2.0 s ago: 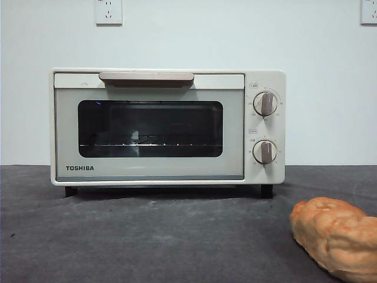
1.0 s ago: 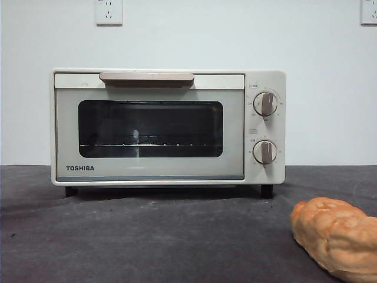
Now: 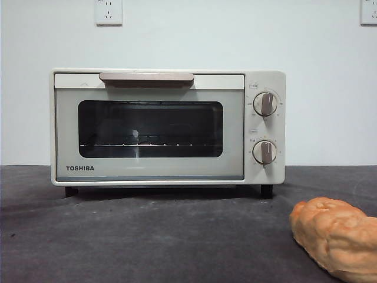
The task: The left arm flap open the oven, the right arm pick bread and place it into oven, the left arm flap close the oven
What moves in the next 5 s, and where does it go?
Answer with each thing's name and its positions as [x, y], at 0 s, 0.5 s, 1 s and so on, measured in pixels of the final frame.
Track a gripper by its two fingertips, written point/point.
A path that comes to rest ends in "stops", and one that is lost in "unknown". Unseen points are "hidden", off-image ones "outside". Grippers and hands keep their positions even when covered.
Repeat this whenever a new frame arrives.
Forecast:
golden bread loaf: [340, 239] [340, 239] [340, 239] [336, 219] [322, 119] [319, 44] [323, 46] [323, 46] [323, 46] [302, 54] [239, 89]
oven door with glass window: [150, 127] [150, 127] [150, 127] [150, 127] [150, 127] [150, 127] [150, 127] [146, 134] [142, 157] [143, 196] [143, 194]
left gripper: outside outside outside outside outside [115, 36]/[120, 32] [138, 71]/[142, 68] [140, 95]/[145, 92] [133, 129]/[140, 126] [105, 116]/[113, 113] [43, 81]/[48, 78]
right gripper: outside [339, 146]/[376, 152] [288, 216]/[359, 224] [306, 217]/[346, 213] [292, 115]/[331, 113] [289, 44]/[327, 42] [293, 48]/[330, 45] [293, 48]/[330, 45] [292, 47]/[329, 45] [273, 54]/[311, 52] [217, 84]/[254, 84]

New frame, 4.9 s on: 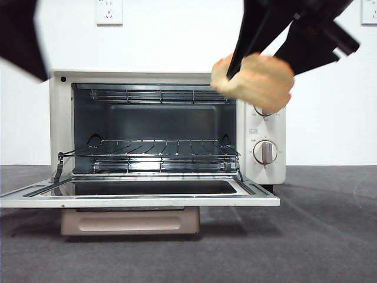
golden bread loaf: [253, 82] [204, 107] [176, 122] [180, 128] [180, 136] stops
left gripper: [43, 81]/[48, 78] outside outside outside outside outside outside [2, 155]/[8, 150] [9, 191]/[14, 187] [14, 215]/[20, 211] [18, 217]/[24, 212]
right gripper: [229, 78]/[268, 77] [188, 99]/[219, 102] [165, 112]/[190, 117] [167, 119]/[195, 125] [162, 128]/[201, 133] [160, 91]/[208, 98] [198, 24]/[246, 37] [252, 6]/[299, 20] [278, 11]/[323, 25] [282, 11]/[326, 26] [282, 12]/[326, 26]

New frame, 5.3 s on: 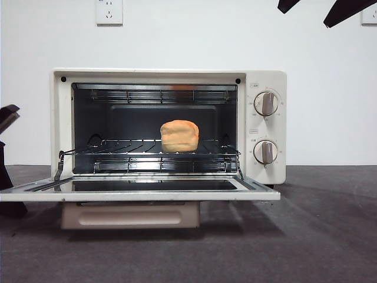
golden bread loaf: [180, 136] [180, 130] [180, 126] [180, 131] stops
oven door with glass window: [144, 190] [145, 157] [147, 128] [150, 127] stops
left gripper: [21, 217]/[27, 212] [39, 180]/[44, 174] [55, 142]/[59, 136] [54, 119]/[56, 114] [43, 91]/[46, 86] [18, 47]/[23, 42] outside outside outside outside outside
right gripper: [282, 12]/[327, 26] [282, 12]/[327, 26] [282, 12]/[327, 27] [280, 11]/[327, 26] [276, 11]/[322, 26] [266, 20]/[313, 34] [259, 25]/[307, 39] [266, 27]/[298, 37] [280, 29]/[286, 33] stops

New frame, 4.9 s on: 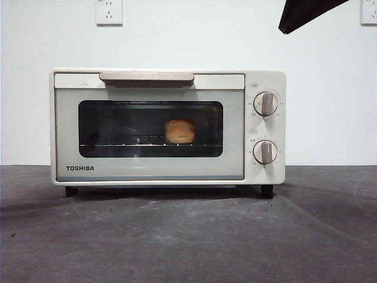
right gripper: [280, 29]/[286, 33] [280, 29]/[286, 33] [280, 29]/[286, 33] [280, 29]/[286, 33] [280, 29]/[286, 33] [280, 29]/[286, 33] [280, 29]/[286, 33] [283, 27]/[289, 31] [334, 0]/[339, 1] outside outside

